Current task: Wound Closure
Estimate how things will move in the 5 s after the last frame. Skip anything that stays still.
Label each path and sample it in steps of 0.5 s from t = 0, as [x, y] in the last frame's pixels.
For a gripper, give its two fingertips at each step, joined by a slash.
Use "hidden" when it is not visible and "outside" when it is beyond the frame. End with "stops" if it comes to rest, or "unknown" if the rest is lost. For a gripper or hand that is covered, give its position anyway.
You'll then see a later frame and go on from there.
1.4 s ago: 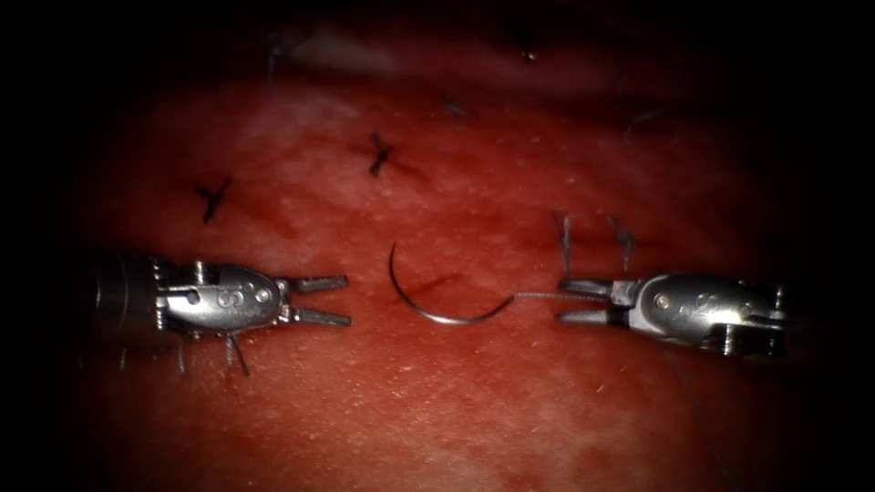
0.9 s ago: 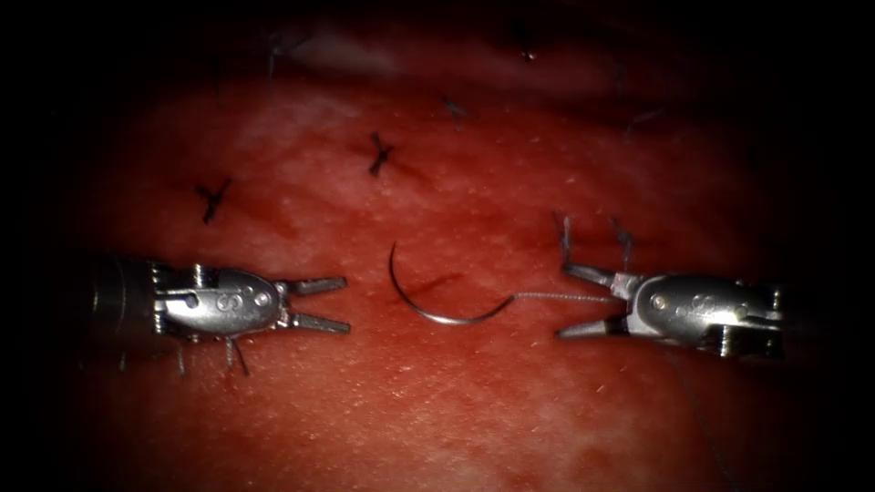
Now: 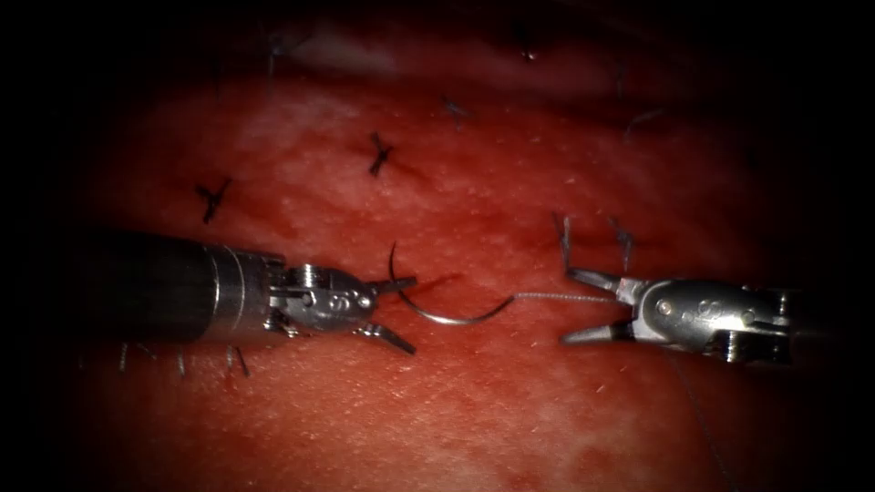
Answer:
curved suture needle: [440, 301] [436, 300] [431, 300] [427, 299] [428, 295] [430, 291] [438, 296] [454, 296] [450, 311] [431, 331] [424, 320]
gray suture thread: [656, 335] [652, 314] [647, 294] [643, 273] [634, 252] [625, 230] [628, 234] [635, 245] [641, 255] [628, 284] [632, 300]
left gripper: [416, 282]/[414, 351] [420, 292]/[419, 343] [425, 302]/[423, 336] [429, 313]/[428, 328] [436, 305]/[437, 319] [443, 297]/[447, 311] [453, 305]/[457, 320] [451, 300]/[457, 336] [437, 274]/[448, 372] [439, 259]/[439, 363] [430, 275]/[426, 350]
right gripper: [566, 272]/[562, 339] [556, 279]/[552, 333] [546, 286]/[542, 328] [536, 292]/[532, 323] [529, 274]/[519, 308] [522, 255]/[506, 293] [511, 254]/[492, 291] [509, 259]/[500, 277] [511, 267]/[508, 283] [487, 285]/[487, 305] [474, 285]/[474, 306]

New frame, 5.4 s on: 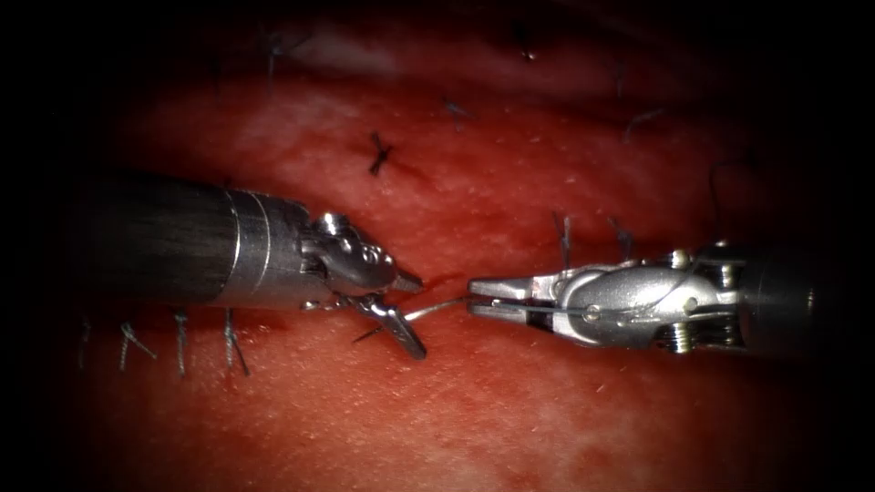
curved suture needle: [417, 313] [417, 308] [420, 303] [428, 301] [436, 292] [443, 295] [451, 302] [450, 302] [467, 292] [475, 239] [443, 226]
gray suture thread: [654, 295] [645, 307] [636, 305] [623, 279] [610, 235] [606, 225] [616, 241] [622, 242] [619, 229] [630, 203] [594, 203]
left gripper: [421, 286]/[422, 357] [424, 307]/[426, 339] [428, 317]/[430, 330] [445, 315]/[443, 326] [462, 300]/[458, 312] [473, 300]/[471, 311] [481, 303]/[480, 315] [479, 307]/[477, 318] [419, 252]/[442, 363] [393, 292]/[411, 399] [425, 324]/[432, 373]
right gripper: [469, 287]/[468, 307] [461, 291]/[461, 313] [456, 260]/[449, 320] [467, 226]/[443, 309] [486, 222]/[447, 295] [489, 215]/[451, 282] [481, 221]/[452, 265] [474, 232]/[462, 253] [484, 226]/[473, 247] [473, 187]/[470, 208] [429, 184]/[428, 205]

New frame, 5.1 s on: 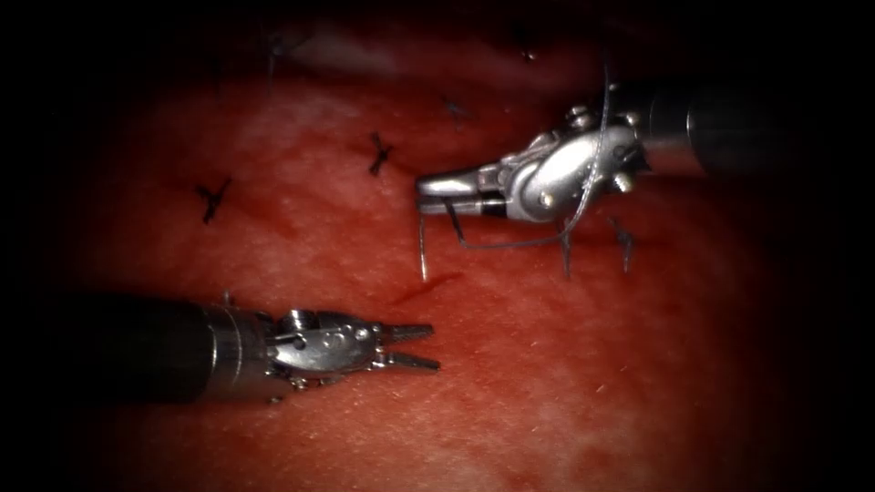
curved suture needle: [435, 225] [430, 236] [425, 246] [419, 247] [411, 261] [412, 280] [425, 291] [423, 293] [411, 259] [395, 237] [386, 228]
gray suture thread: [584, 205] [569, 199] [554, 194] [546, 192] [533, 203] [537, 213] [562, 217] [555, 211] [514, 168] [454, 125] [395, 93]
right gripper: [418, 186]/[418, 206] [412, 198]/[412, 217] [405, 210]/[406, 227] [399, 210]/[401, 225] [390, 227]/[392, 241] [391, 251]/[393, 265] [404, 263]/[406, 278] [402, 265]/[405, 281] [392, 232]/[396, 248] [370, 208]/[374, 224] [353, 184]/[355, 198]

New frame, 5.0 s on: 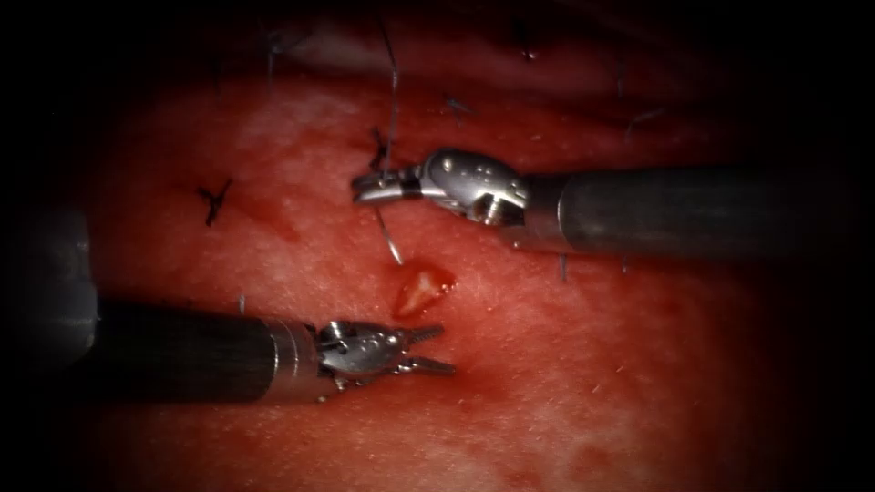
curved suture needle: [386, 228] [384, 235] [394, 246] [412, 282] [424, 313] [424, 301] [424, 299] [420, 299] [435, 321] [450, 339] [439, 296]
gray suture thread: [395, 93] [375, 68] [366, 68] [389, 95] [432, 122] [410, 127] [404, 126] [377, 130] [377, 157] [371, 169] [375, 160]
left gripper: [443, 331]/[455, 370] [443, 332]/[455, 372] [443, 332]/[455, 372] [437, 335]/[448, 373] [433, 348]/[438, 380] [420, 342]/[434, 390] [438, 314]/[453, 363] [459, 312]/[465, 327] [480, 333]/[488, 350] [495, 352]/[501, 367] [488, 337]/[494, 356]
right gripper: [353, 184]/[355, 198] [349, 191]/[349, 204] [361, 205]/[362, 216] [384, 241]/[385, 255] [423, 261]/[422, 292] [448, 246]/[451, 276] [455, 248]/[458, 279] [462, 253]/[465, 284] [489, 235]/[489, 246] [488, 238]/[488, 248] [487, 242]/[487, 253]

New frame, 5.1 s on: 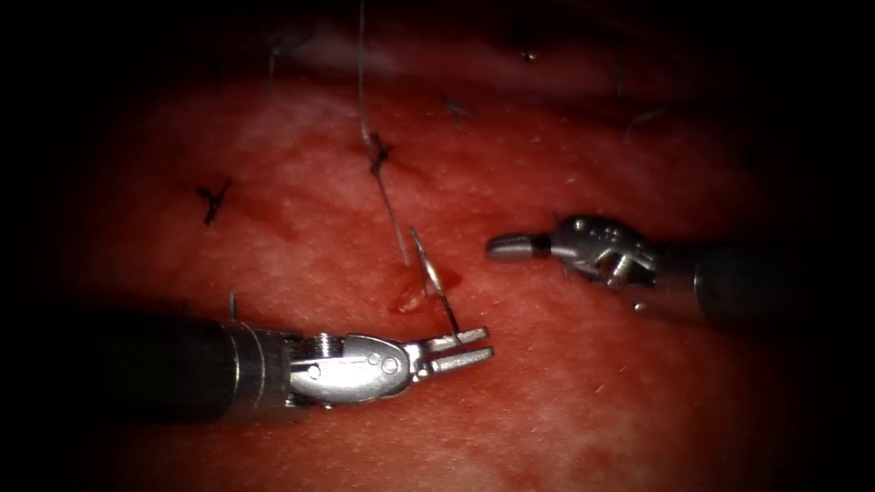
curved suture needle: [436, 284] [431, 284] [443, 295] [454, 298] [459, 313] [468, 325] [462, 310] [459, 301] [449, 287] [437, 271] [430, 267]
gray suture thread: [376, 157] [377, 157] [377, 160] [377, 160] [377, 160] [377, 160] [377, 160] [378, 163] [385, 197] [393, 239] [402, 262]
left gripper: [485, 332]/[492, 353] [477, 336]/[481, 354] [488, 350]/[489, 368] [499, 350]/[500, 368] [500, 364]/[502, 383] [470, 314]/[484, 421] [431, 335]/[443, 387] [434, 309]/[437, 326] [430, 304]/[430, 314] [424, 306]/[422, 313] [420, 307]/[419, 315]
right gripper: [487, 243]/[487, 254] [491, 223]/[491, 256] [458, 262]/[465, 292] [444, 273]/[450, 305] [432, 283]/[432, 295] [436, 286]/[437, 297] [432, 258]/[433, 271] [435, 246]/[437, 260] [429, 231]/[430, 247] [420, 216]/[421, 233] [415, 217]/[414, 234]

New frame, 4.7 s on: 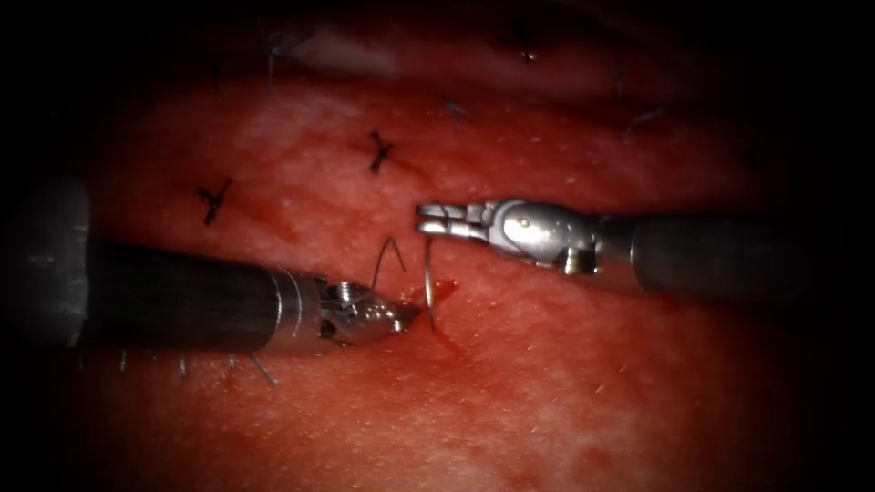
curved suture needle: [432, 265] [428, 269] [425, 272] [421, 276] [418, 272] [415, 269] [412, 265] stops
gray suture thread: [396, 256] [406, 266] [417, 277] [427, 288] [414, 296] [402, 304] [390, 312] [361, 292] [346, 270] [356, 267] [373, 287]
left gripper: [421, 306]/[418, 313] [420, 308]/[419, 317] [418, 311]/[419, 320] [417, 313]/[420, 324] [429, 329]/[433, 351] [441, 346]/[446, 379] [453, 362]/[459, 406] [457, 368]/[463, 411] stops
right gripper: [417, 210]/[417, 227] [413, 222]/[412, 239] [409, 233]/[408, 251] [405, 245]/[403, 262] [397, 241]/[397, 259] [390, 238]/[391, 256] [383, 235]/[384, 253] [377, 230]/[381, 248] [374, 221]/[377, 239] stops

